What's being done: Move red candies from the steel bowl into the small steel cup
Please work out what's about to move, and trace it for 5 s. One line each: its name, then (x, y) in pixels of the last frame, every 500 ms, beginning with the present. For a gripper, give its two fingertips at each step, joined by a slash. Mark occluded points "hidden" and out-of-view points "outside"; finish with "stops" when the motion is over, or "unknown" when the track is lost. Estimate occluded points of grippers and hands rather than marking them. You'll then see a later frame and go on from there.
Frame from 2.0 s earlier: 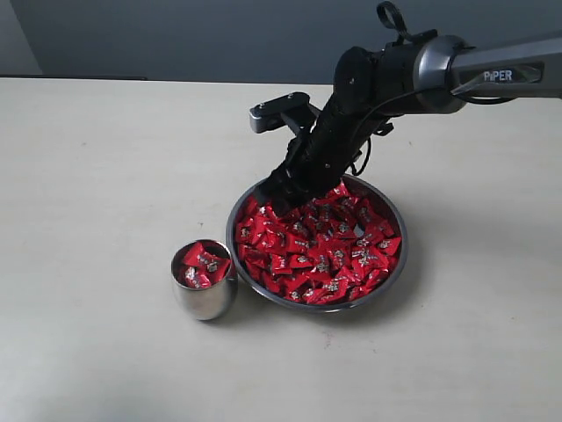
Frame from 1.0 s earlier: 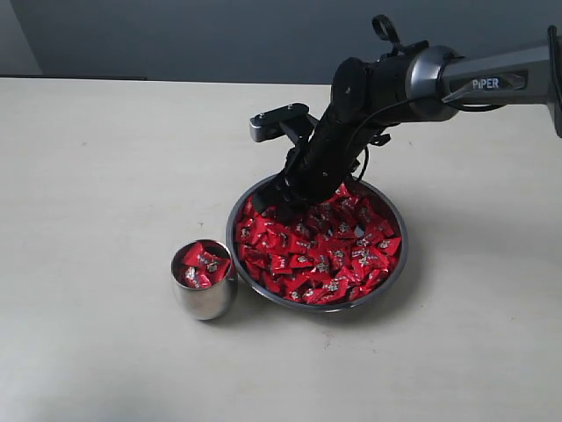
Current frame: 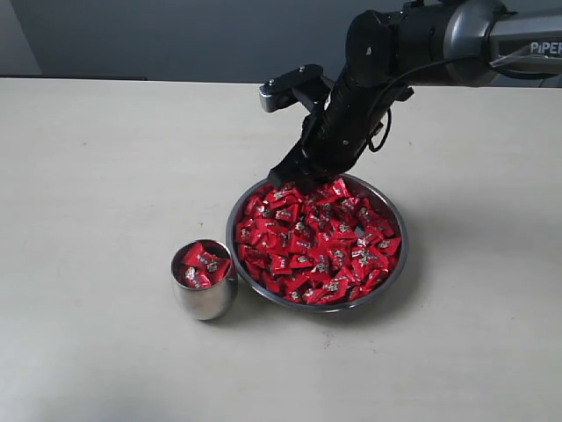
red wrapped candy: (286, 213) (286, 213) (286, 213) (286, 213) (286, 212) (286, 203) (280, 176) (249, 184) (218, 191) (196, 242) (192, 257)
robot's right gripper: (301, 191)/(312, 185) (300, 193)/(311, 187) (301, 211)/(312, 205) (301, 211)/(311, 205) (297, 215)/(313, 205) (298, 209)/(308, 203) (291, 179)/(301, 172) (287, 189)/(298, 184) (226, 181)/(237, 176) (176, 246)/(186, 233) (183, 246)/(193, 233)

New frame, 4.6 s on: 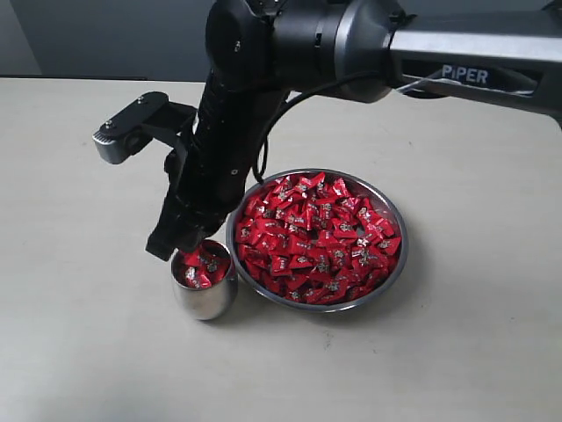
red wrapped candy: (192, 254) (191, 258) (191, 262) (190, 266) (190, 266) (190, 266) (190, 267) (190, 269) (188, 275) stops
robot's right gripper: (179, 249)/(189, 237) (183, 246)/(193, 233) (180, 265)/(190, 252) (180, 267)/(190, 254) (180, 267)/(190, 254) (180, 267)/(190, 254) (182, 266)/(192, 253) (183, 268)/(196, 249) (188, 265)/(202, 245) (256, 86)/(256, 85) (317, 109)/(318, 108)

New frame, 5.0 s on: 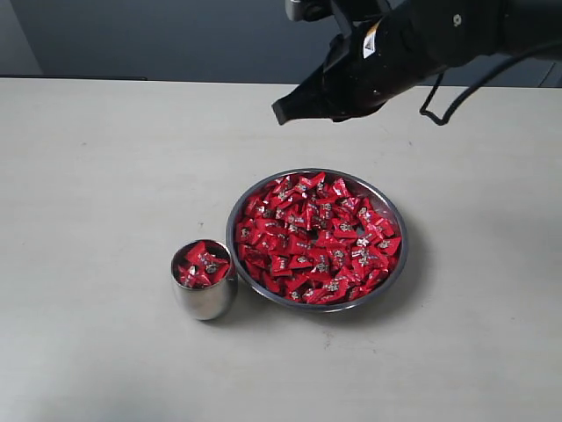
red wrapped candy: (298, 221) (298, 221) (298, 221) (298, 221) (298, 221) (298, 221) (297, 222) (296, 223) (293, 202) (287, 164) (257, 146)
robot's right gripper: (317, 109)/(318, 108) (350, 138)/(350, 138) (351, 147)/(351, 146) (311, 205)/(312, 204) (297, 211)/(315, 205) (302, 213)/(320, 207) (294, 212)/(313, 206) (304, 219)/(306, 219) (305, 204)/(305, 204) (325, 154)/(325, 154) (259, 132)/(259, 132)

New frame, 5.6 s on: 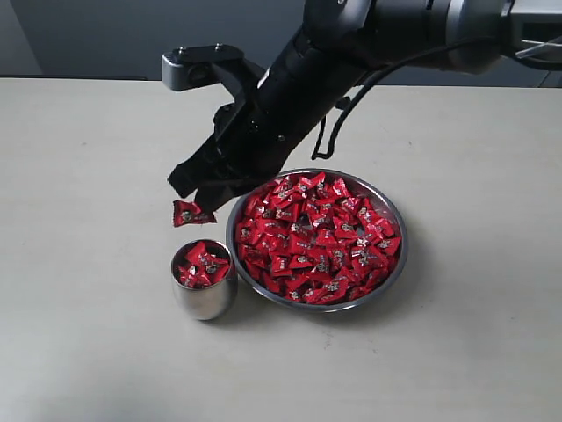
red wrapped candy: (193, 214) (193, 238) (190, 255) (188, 261) (191, 252) (196, 243) (193, 248) (190, 254) (189, 267) stops
robot's right gripper: (201, 206)/(201, 206) (202, 231)/(202, 231) (204, 241)/(204, 241) (198, 255)/(198, 255) (200, 245)/(200, 245) (204, 234)/(204, 234) (208, 244)/(208, 244) (199, 246)/(199, 246) (192, 261)/(213, 248) (205, 236)/(226, 221) (287, 83)/(287, 83)

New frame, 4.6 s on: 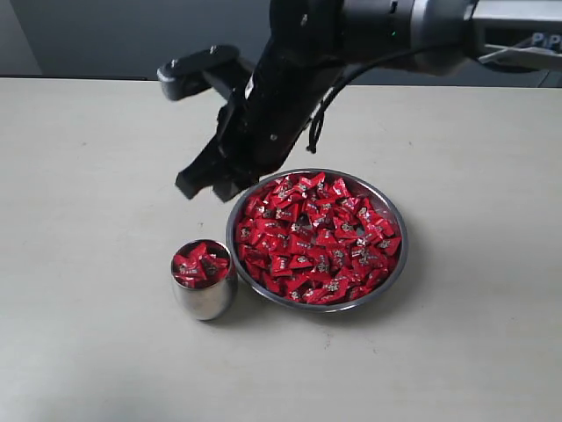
robot's right gripper: (216, 204)/(229, 195) (307, 70)/(308, 70) (383, 96)/(383, 96) (416, 116)/(416, 115) (419, 127)/(419, 127) (514, 109)/(514, 109) outside outside outside outside outside

